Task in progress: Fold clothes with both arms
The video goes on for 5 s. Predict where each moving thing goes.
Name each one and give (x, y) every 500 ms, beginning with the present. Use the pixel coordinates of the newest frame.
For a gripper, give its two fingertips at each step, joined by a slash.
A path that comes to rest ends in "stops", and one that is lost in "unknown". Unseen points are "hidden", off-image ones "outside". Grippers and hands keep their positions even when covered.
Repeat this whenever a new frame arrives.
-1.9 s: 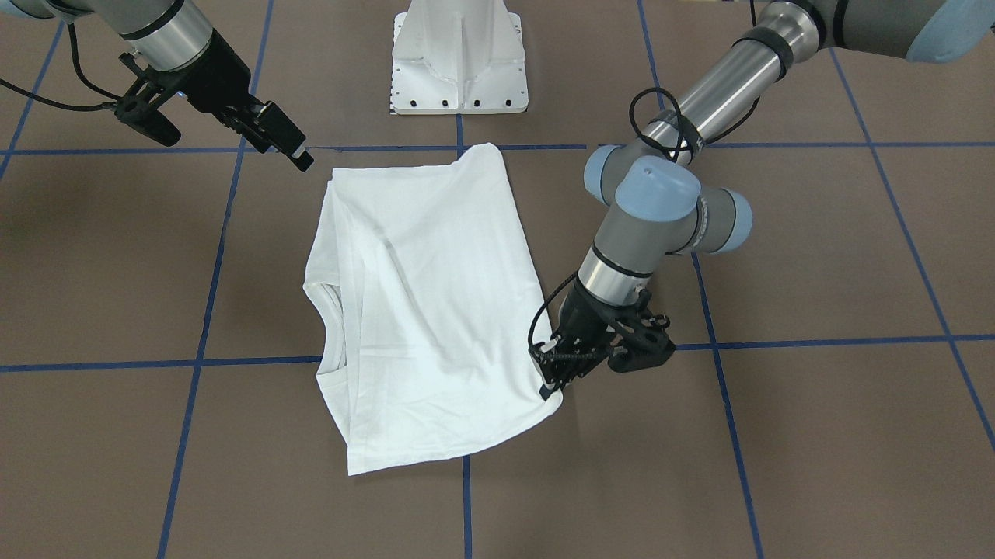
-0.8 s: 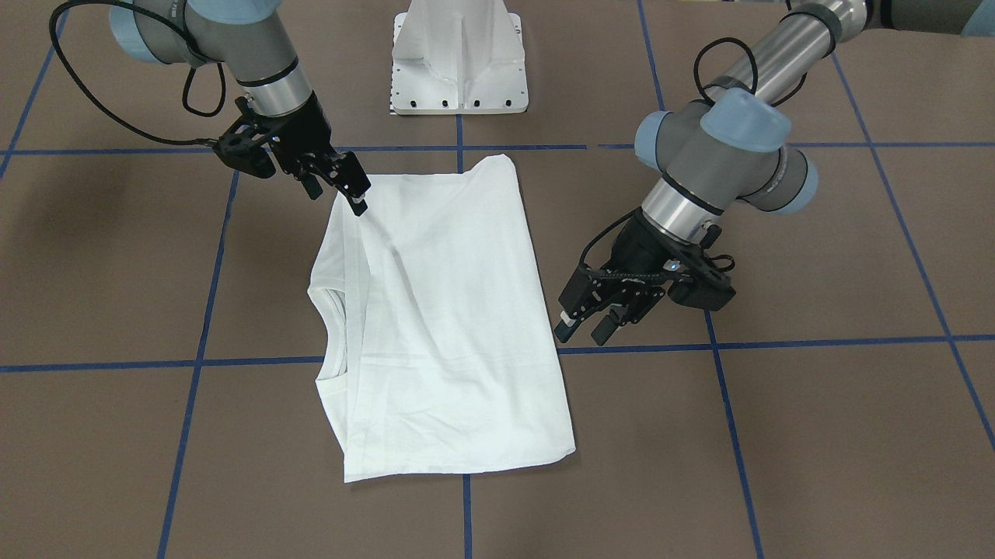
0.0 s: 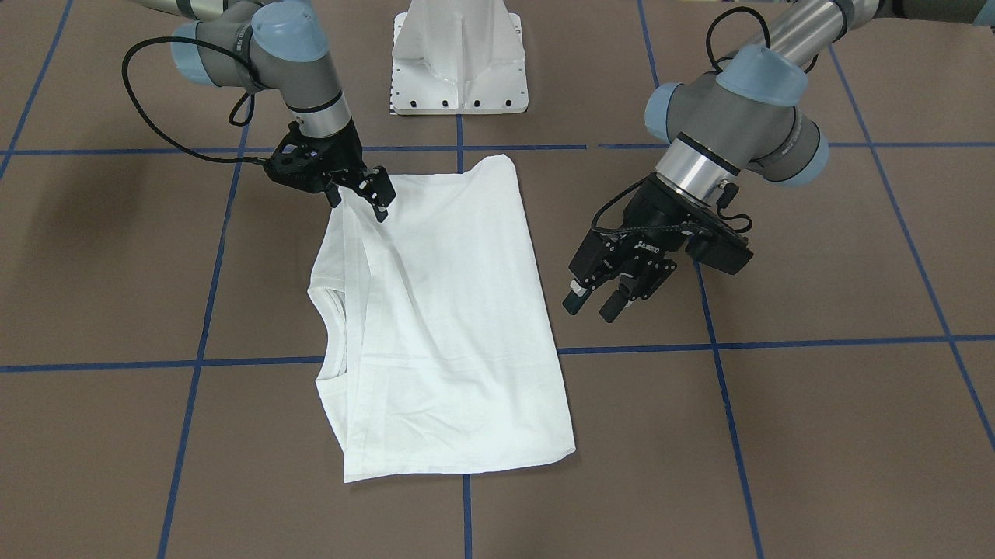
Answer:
white T-shirt: (440, 328) (440, 328) (440, 328) (440, 328) (435, 322) (430, 315) (429, 308) (428, 306) (428, 306) (430, 295) (437, 268)
robot's left gripper: (603, 319)/(569, 311) (600, 319)/(565, 310) (599, 318)/(564, 309) (597, 316)/(562, 306) (596, 313)/(561, 303) (578, 294)/(544, 284) (529, 204)/(501, 203) (529, 165)/(505, 169) (519, 160)/(499, 163) (502, 154)/(500, 154) (487, 90)/(486, 90)
robot's right gripper: (382, 219)/(339, 206) (370, 216)/(330, 199) (363, 209)/(327, 192) (363, 203)/(332, 187) (348, 192)/(345, 190) (345, 178)/(342, 176) (354, 163)/(351, 162) (357, 161)/(354, 159) (357, 161)/(354, 159) (354, 162)/(351, 161) (343, 135)/(341, 134)

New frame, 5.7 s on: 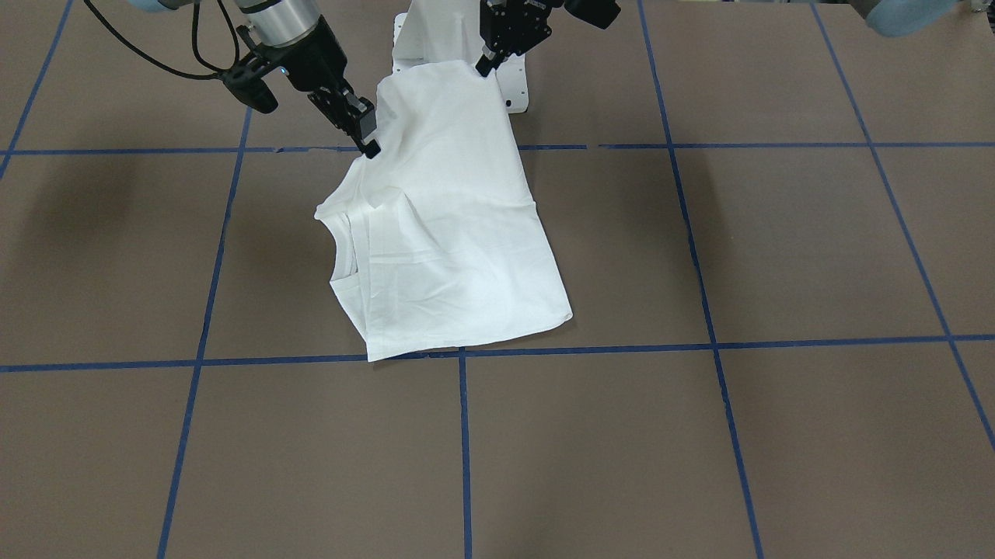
white T-shirt: (446, 231) (449, 255) (452, 279) stops
robot's left gripper: (483, 76)/(481, 76) (515, 153)/(513, 153) (542, 240)/(540, 240) (621, 331)/(594, 333) (684, 346)/(655, 344) (875, 348)/(836, 336) outside outside outside stops
robot's right gripper: (373, 153)/(371, 152) (383, 237)/(380, 235) (398, 310)/(394, 307) (380, 394)/(339, 375) (273, 422)/(220, 403) (62, 418)/outside outside outside outside outside outside

